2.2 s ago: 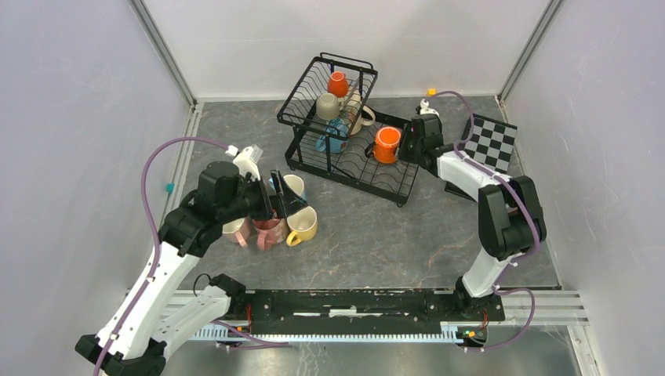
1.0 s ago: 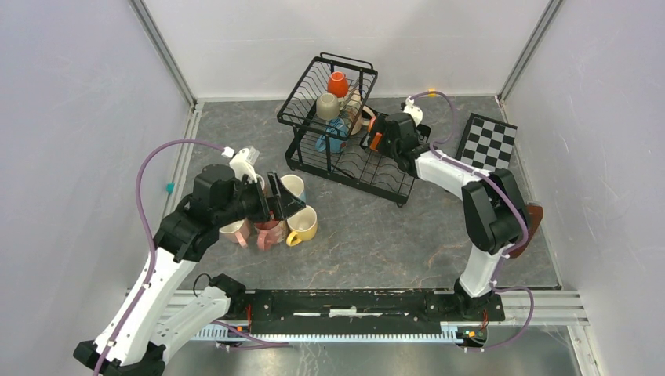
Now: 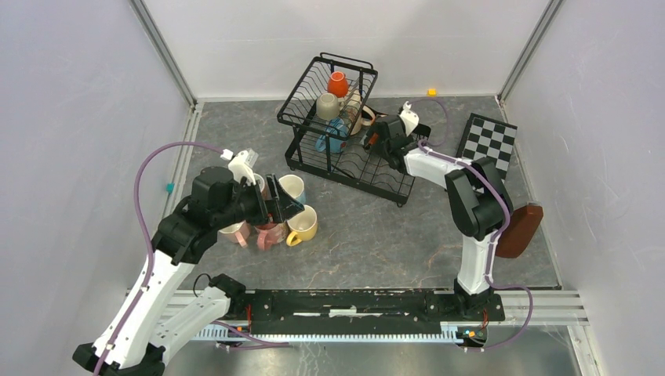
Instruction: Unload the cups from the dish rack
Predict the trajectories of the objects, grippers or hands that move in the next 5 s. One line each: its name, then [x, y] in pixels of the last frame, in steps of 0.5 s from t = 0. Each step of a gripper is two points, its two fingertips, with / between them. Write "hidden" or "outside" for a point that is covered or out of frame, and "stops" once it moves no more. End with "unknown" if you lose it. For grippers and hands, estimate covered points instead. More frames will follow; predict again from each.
orange mug with black handle: [378, 134] [386, 130] [387, 130] [388, 130] [391, 131] [398, 131] [407, 157] [379, 173] [361, 180] [355, 181] [351, 181]
robot's left gripper: [279, 208]/[302, 207] [279, 208]/[302, 207] [279, 208]/[303, 206] [280, 208]/[304, 205] [284, 206]/[307, 203] [294, 207]/[313, 200] [306, 204]/[321, 194] [326, 202]/[339, 192] [337, 189]/[343, 178] [344, 178]/[342, 170] [347, 175]/[345, 171]
robot's right gripper: [368, 139]/[390, 151] [384, 140]/[406, 150] [383, 149]/[396, 152] [388, 147]/[392, 147] [393, 148]/[397, 148] [402, 150]/[406, 150] [407, 179]/[410, 179] [376, 199]/[379, 199] [358, 203]/[360, 203] [349, 206]/[350, 206] [345, 206]/[346, 206]

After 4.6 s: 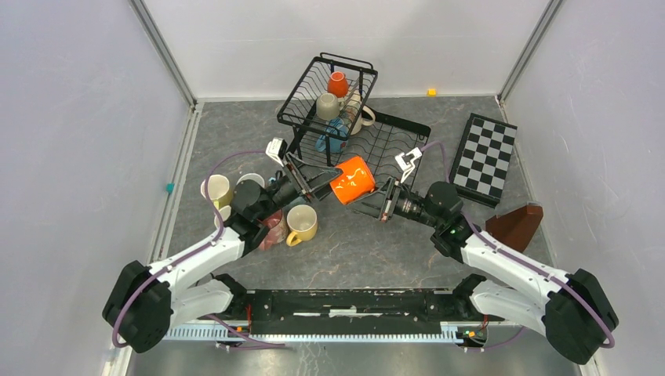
orange mug with black handle: [353, 181] [351, 181] [349, 186] [339, 202] [321, 238] [296, 265] [281, 265] stops
robot's left gripper: [345, 176]/[342, 170] [347, 174]/[346, 172] [349, 178]/[349, 178] [343, 193]/[343, 192] [330, 236]/[330, 236] [309, 264]/[310, 264] [294, 264]/[295, 264] [292, 265]/[293, 265] [290, 265]/[297, 265] [283, 259]/[306, 260] [284, 242]/[314, 244]
robot's right gripper: [348, 206]/[348, 206] [344, 206]/[345, 205] [344, 212]/[352, 205] [362, 210]/[382, 202] [368, 218]/[391, 209] [369, 216]/[394, 208] [370, 218]/[394, 210] [369, 218]/[394, 210] [370, 219]/[394, 211] [370, 219]/[394, 211] [368, 212]/[393, 205]

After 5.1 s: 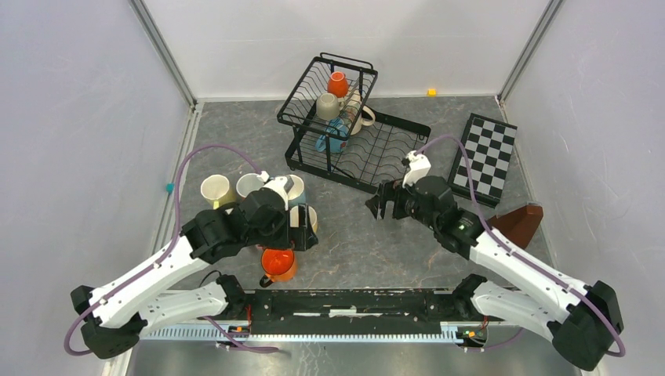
tall cream patterned mug: [354, 114] [354, 114] [354, 114] [354, 114] [354, 114] [354, 114] [354, 114] [354, 114] [354, 114] [361, 116] [378, 121]
robot's left gripper: [287, 238]/[316, 240] [293, 232]/[320, 234] [290, 230]/[316, 233] [293, 230]/[320, 232] [296, 229]/[323, 231] [297, 227]/[324, 230] [297, 227]/[324, 230] [298, 227]/[325, 230] [299, 228]/[325, 231] [300, 228]/[326, 231] [304, 230]/[329, 234]
robot's right gripper: [367, 201]/[393, 195] [373, 157]/[395, 153] [367, 124]/[385, 119] [364, 111]/[379, 107] [363, 112]/[374, 109] [364, 127]/[372, 125] [363, 126]/[370, 124] [360, 115]/[368, 111] [361, 119]/[366, 117] [366, 126]/[370, 124] [383, 138]/[386, 137]

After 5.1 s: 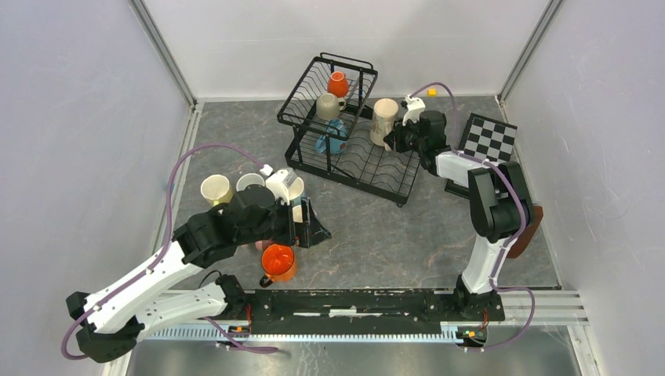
tall cream patterned mug: [384, 123] [384, 123] [384, 123] [385, 124] [395, 125] [414, 143] [402, 171] [374, 183] [362, 181] [357, 180] [356, 181]
robot's left gripper: [305, 231]/[330, 234] [304, 230]/[329, 234] [304, 230]/[328, 234] [301, 231]/[326, 234] [305, 227]/[329, 230] [319, 218]/[341, 219] [326, 208]/[344, 205] [330, 198]/[340, 189] [340, 186]/[340, 174] [342, 178]/[340, 175] [344, 176]/[343, 175]
robot's right gripper: [387, 138]/[390, 137] [386, 139]/[398, 137] [387, 143]/[396, 141] [391, 143]/[395, 142] [399, 146]/[404, 145] [413, 167]/[418, 166] [397, 200]/[401, 199] [368, 208]/[371, 207] [350, 206]/[352, 205] [342, 205]/[343, 204] [343, 205]/[346, 204]

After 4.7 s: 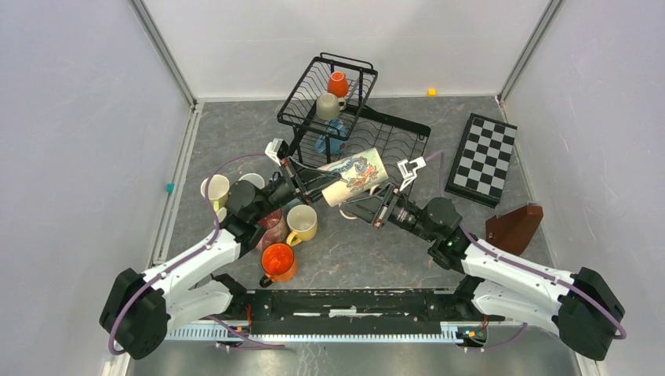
tall cream patterned mug: [354, 180] [354, 186] [346, 205] [340, 225] [338, 228] stops
robot's left gripper: [341, 176]/[341, 175] [345, 179]/[345, 178] [340, 193]/[341, 192] [341, 230]/[343, 230] [349, 233]/[351, 234] [343, 232]/[344, 234] [343, 235]/[344, 236] [343, 234]/[346, 236] [337, 225]/[355, 237] [330, 205]/[359, 221] [308, 195]/[338, 208]
robot's right gripper: [341, 204]/[342, 203] [346, 205]/[359, 198] [376, 200]/[401, 195] [401, 180]/[431, 180] [407, 178]/[435, 180] [404, 182]/[431, 183] [403, 182]/[430, 184] [403, 183]/[430, 184] [402, 184]/[429, 184] [398, 182]/[424, 181] [384, 165]/[407, 163]

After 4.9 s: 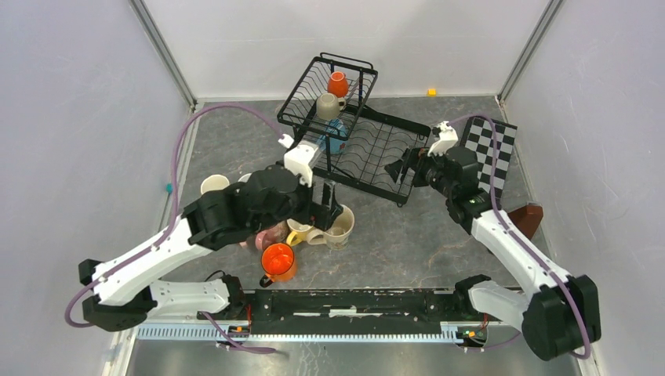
robot's left gripper: [311, 194]/[341, 208] [290, 193]/[320, 203] [285, 194]/[316, 203] [288, 187]/[321, 195] [292, 186]/[325, 195] [297, 187]/[330, 196] [299, 188]/[332, 197] stops
robot's right gripper: [386, 166]/[410, 165] [368, 153]/[388, 149] [352, 128]/[370, 123] [338, 124]/[355, 117] [334, 130]/[351, 121] [333, 127]/[349, 118] [329, 128]/[346, 117] [327, 129]/[343, 118] [332, 135]/[348, 126] [336, 130]/[353, 120] [330, 129]/[346, 118]

